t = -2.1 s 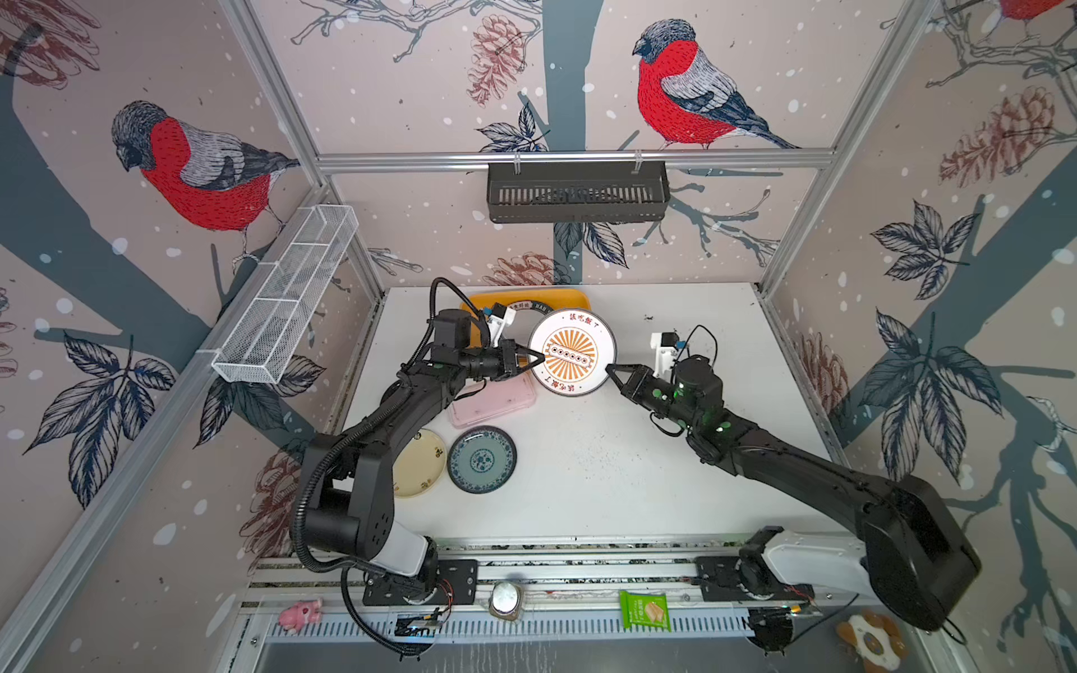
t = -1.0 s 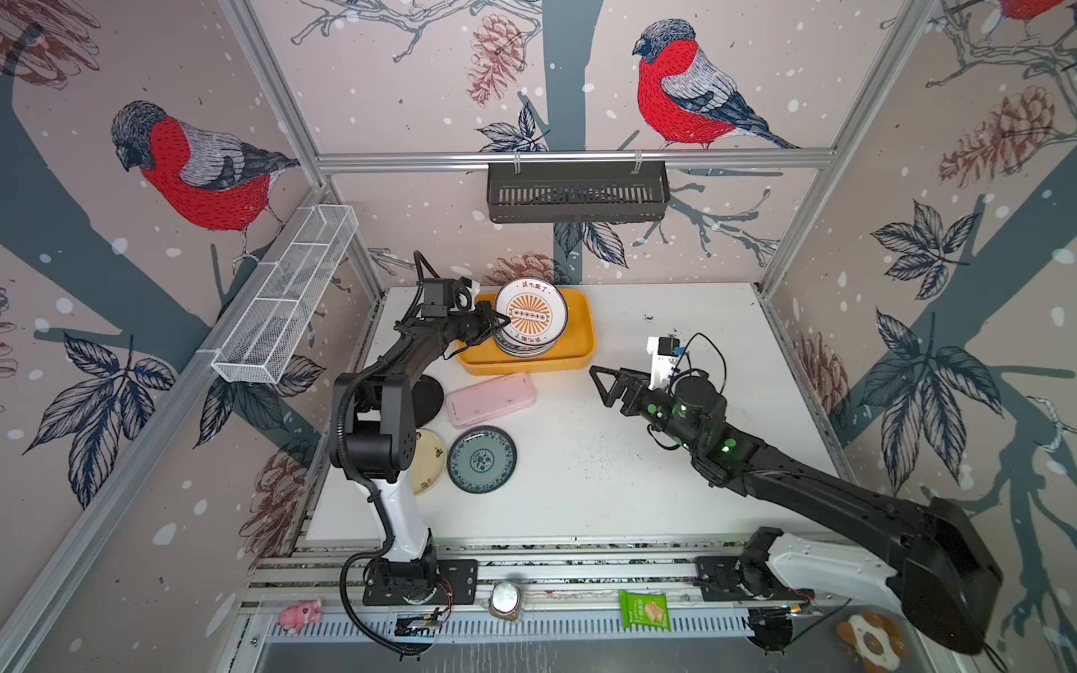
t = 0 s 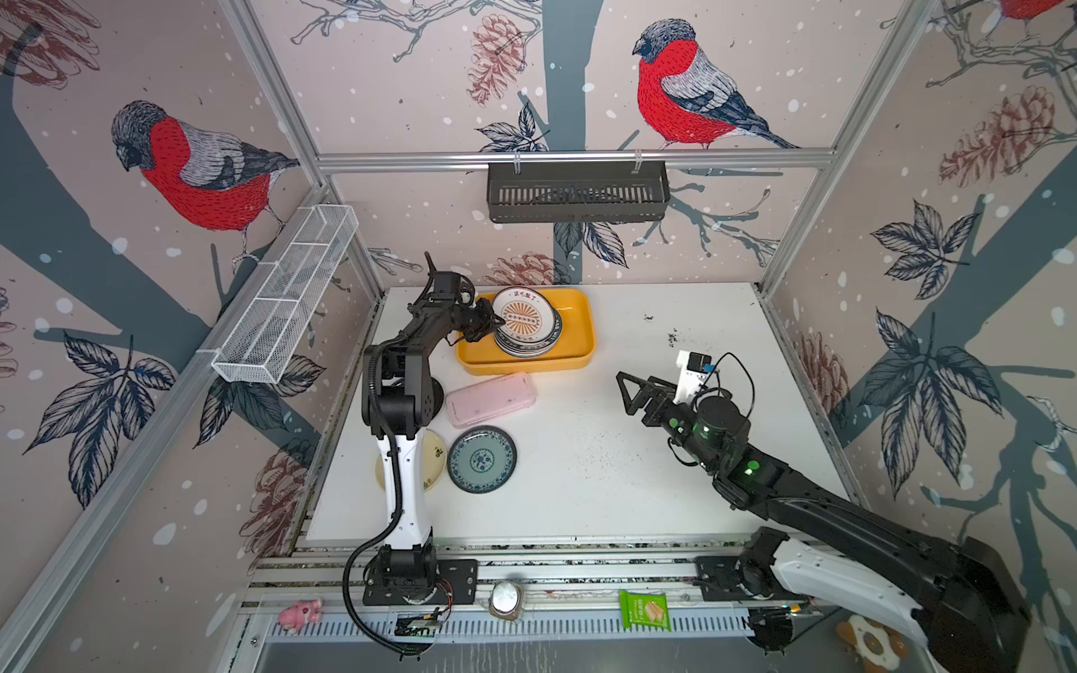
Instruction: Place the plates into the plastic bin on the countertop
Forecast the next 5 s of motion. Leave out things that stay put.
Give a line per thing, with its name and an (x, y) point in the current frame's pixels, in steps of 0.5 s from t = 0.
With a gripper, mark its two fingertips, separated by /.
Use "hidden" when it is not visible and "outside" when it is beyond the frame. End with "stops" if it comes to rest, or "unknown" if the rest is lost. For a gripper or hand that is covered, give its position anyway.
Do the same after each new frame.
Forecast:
teal patterned plate: (481, 459) (481, 459) (481, 459) (481, 459) (481, 459) (481, 459) (481, 459) (481, 459) (484, 459) (503, 442) (529, 402)
robot's left gripper: (504, 323)/(505, 322) (506, 332)/(510, 328) (501, 334)/(511, 326) (499, 330)/(513, 323) (470, 324)/(504, 316) (426, 340)/(468, 330) (402, 362)/(445, 348) (401, 364)/(443, 349) (401, 364)/(442, 349) (408, 363)/(447, 348) (462, 361)/(489, 352)
robot's right gripper: (619, 374)/(648, 379) (623, 375)/(652, 383) (623, 379)/(651, 387) (618, 379)/(646, 388) (604, 376)/(631, 384) (545, 394)/(572, 400) (499, 425)/(522, 426) (497, 447)/(514, 444) (503, 448)/(505, 448) (529, 429)/(532, 429) (566, 392)/(568, 392)

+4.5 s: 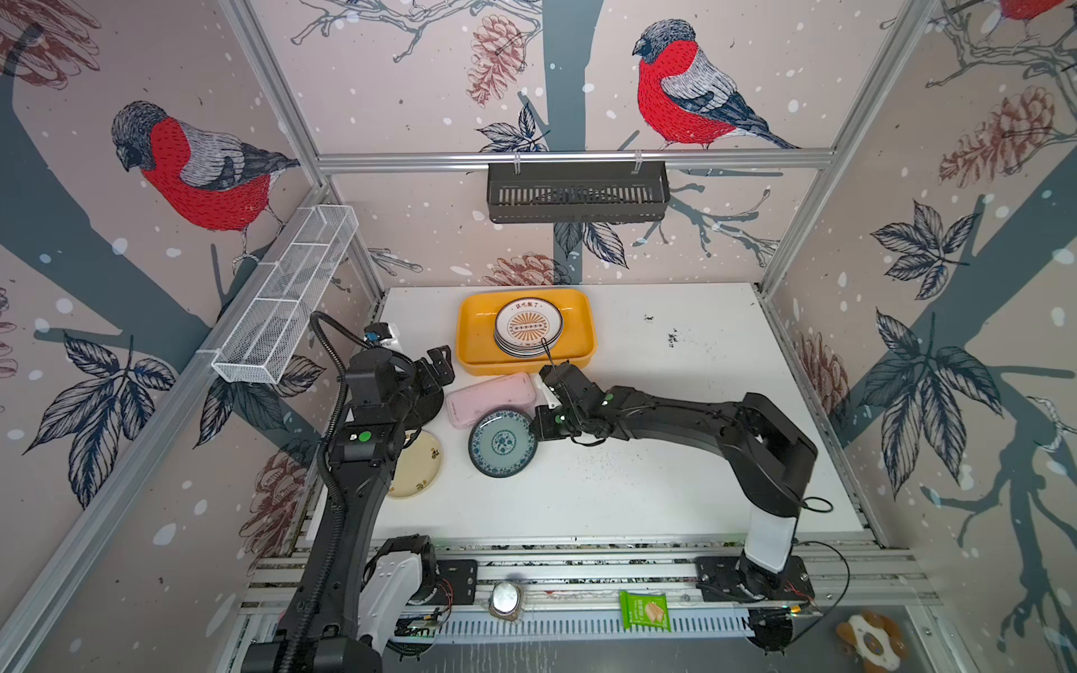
teal patterned plate: (503, 442) (529, 402) (549, 370) (545, 370) (539, 369) (531, 365) (515, 325) (516, 305) (520, 312) (523, 317) (524, 319)
robot's left gripper: (408, 363)/(447, 348) (462, 361)/(489, 352) (500, 364)/(517, 362) (508, 366)/(513, 365) (507, 365)/(508, 365) (501, 365)/(503, 365) (485, 329)/(486, 328) (489, 309)/(490, 308) (495, 317)/(497, 316) stops
robot's right gripper: (529, 429)/(532, 429) (566, 392)/(568, 392) (580, 368)/(582, 369) (575, 369)/(577, 370) (567, 368)/(569, 368) (564, 356)/(587, 363) (603, 358)/(629, 363) (633, 366)/(659, 370) (649, 372)/(674, 378) (661, 374)/(688, 384) (676, 374)/(701, 388)

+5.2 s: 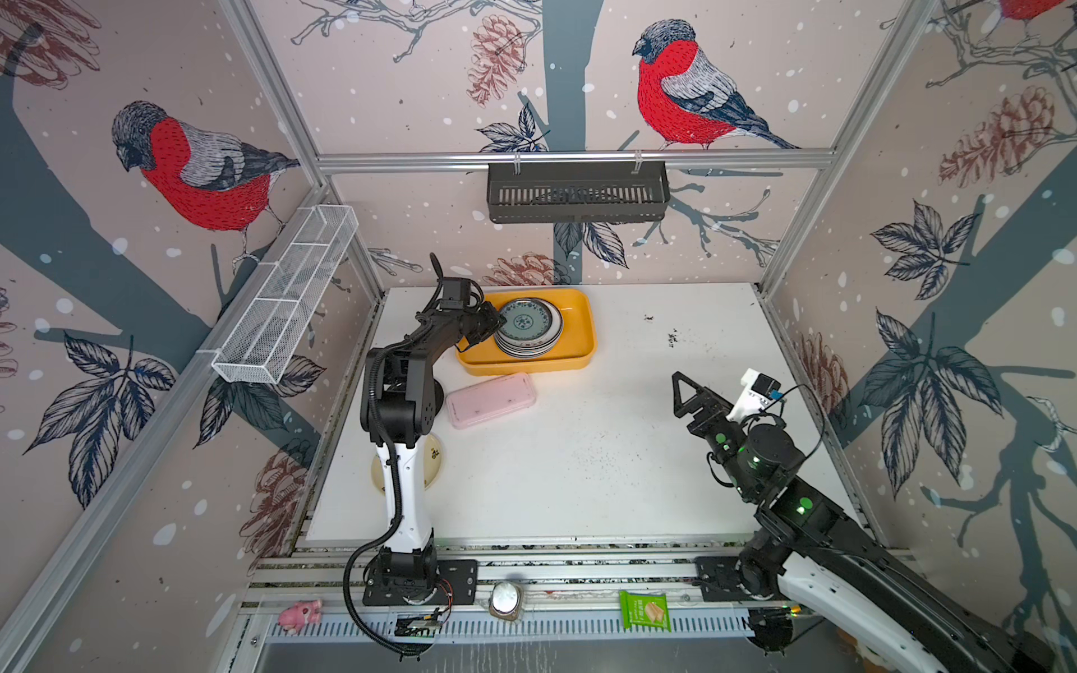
black plate: (416, 400) (416, 400) (416, 400) (416, 400) (416, 400) (416, 400) (416, 400) (416, 397) (417, 384) (417, 374) (418, 354)
robot's left gripper: (498, 326)/(506, 319) (497, 324)/(512, 314) (472, 318)/(500, 305) (418, 346)/(449, 325) (381, 410)/(408, 380) (366, 434)/(389, 401) (384, 420)/(400, 399) (385, 414)/(395, 401) (391, 404)/(393, 402) (390, 389)/(391, 387) (385, 360)/(387, 359)
robot's right gripper: (676, 374)/(701, 388) (674, 376)/(700, 391) (666, 376)/(692, 389) (645, 373)/(673, 381) (585, 368)/(611, 366) (550, 364)/(573, 358) (543, 366)/(569, 360) (547, 364)/(576, 358) (555, 369)/(586, 363) (562, 369)/(593, 364) (564, 367)/(595, 362)

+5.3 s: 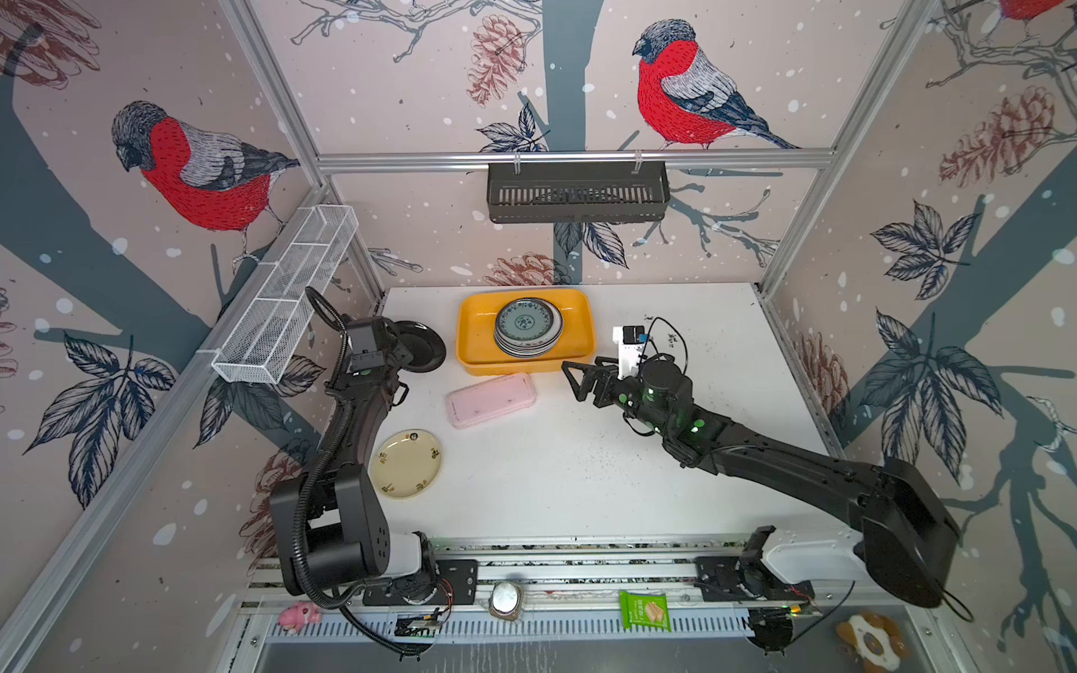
black plate: (414, 347) (441, 326) (485, 322) (513, 315) (520, 313) stops
robot's left gripper: (384, 353)/(386, 351) (410, 331)/(412, 330) (460, 321)/(461, 320) (486, 315)/(487, 315) (495, 312)/(496, 311) (497, 318)/(498, 317) (497, 317)/(501, 314) (497, 318)/(506, 312) (491, 319)/(509, 307) (479, 313)/(507, 297) (461, 305)/(494, 292)
robot's right gripper: (563, 365)/(595, 360) (577, 362)/(609, 360) (597, 363)/(630, 364) (608, 364)/(642, 368) (616, 366)/(650, 371) (623, 365)/(657, 373) (629, 363)/(664, 372) (632, 366)/(666, 375) (633, 369)/(668, 378) (629, 374)/(664, 382) (619, 372)/(654, 378)

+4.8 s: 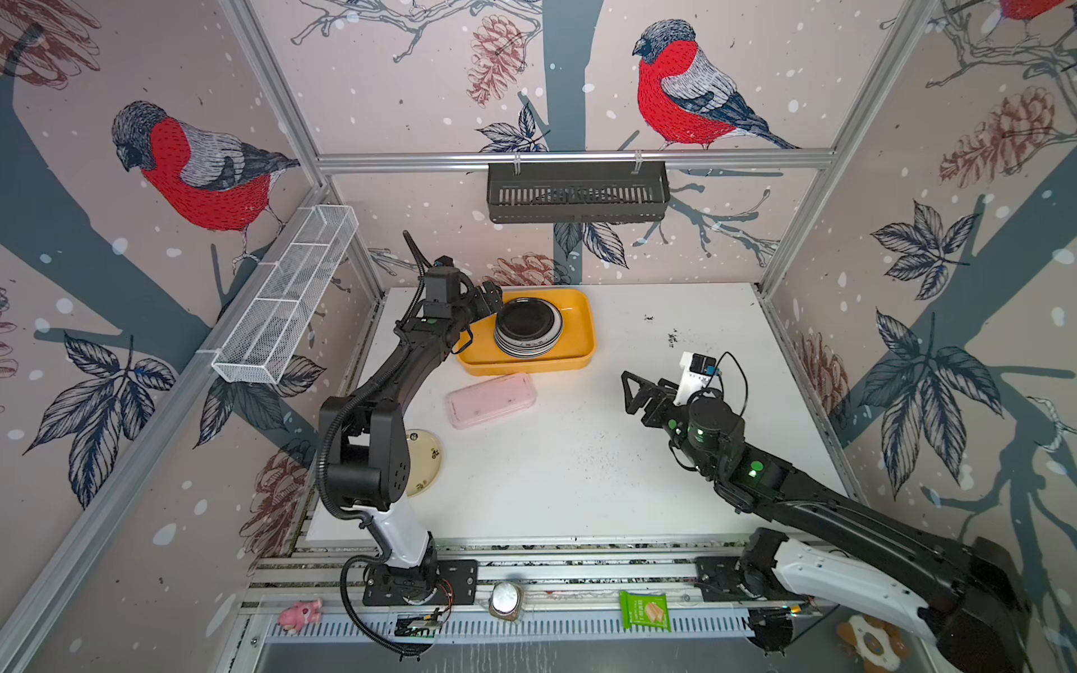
cream plate: (409, 463) (409, 463) (409, 463) (409, 463) (409, 463) (409, 463) (409, 463) (409, 463) (410, 462) (414, 454) (420, 432)
robot's left gripper: (469, 304)/(500, 290) (444, 311)/(481, 299) (409, 326)/(453, 312) (378, 361)/(423, 340) (369, 394)/(408, 364) (359, 448)/(383, 408) (366, 472)/(381, 430) (363, 487)/(373, 443) (370, 493)/(378, 449) (396, 488)/(401, 446) (419, 462)/(424, 423)
robot's right gripper: (624, 374)/(658, 381) (612, 370)/(646, 374) (591, 363)/(624, 363) (571, 365)/(601, 362) (550, 364)/(576, 360) (545, 363)/(569, 358) (550, 360)/(574, 356) (558, 357)/(581, 354) (568, 359)/(590, 358) (580, 360)/(601, 360) (591, 361)/(613, 362)

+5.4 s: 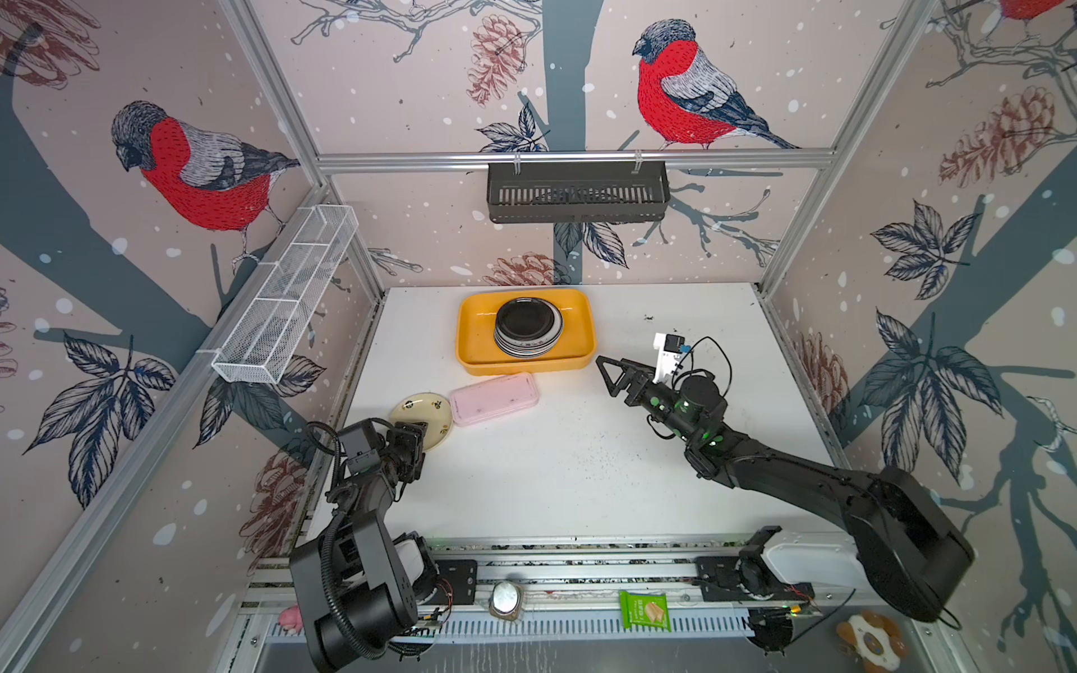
cream plate: (419, 422) (418, 419) (413, 414) (401, 404) (398, 385) (404, 360) (429, 335) (456, 322) (486, 318) (504, 316) (511, 316)
robot's left gripper: (424, 456)/(426, 427) (425, 453)/(426, 441) (427, 448)/(427, 446) (414, 442)/(414, 440) (394, 421)/(394, 419) (398, 392)/(398, 391) (419, 364)/(420, 363) (442, 350)/(442, 349) (470, 344)/(471, 342) (488, 339)/(489, 338) (495, 340)/(496, 339)
robot's right gripper: (598, 359)/(620, 361) (600, 358)/(622, 360) (600, 358)/(621, 361) (600, 358)/(622, 361) (600, 356)/(622, 359) (590, 350)/(615, 353) (596, 342)/(623, 346) (605, 344)/(634, 349) (607, 348)/(637, 353) (611, 356)/(641, 362) (616, 362)/(646, 368)

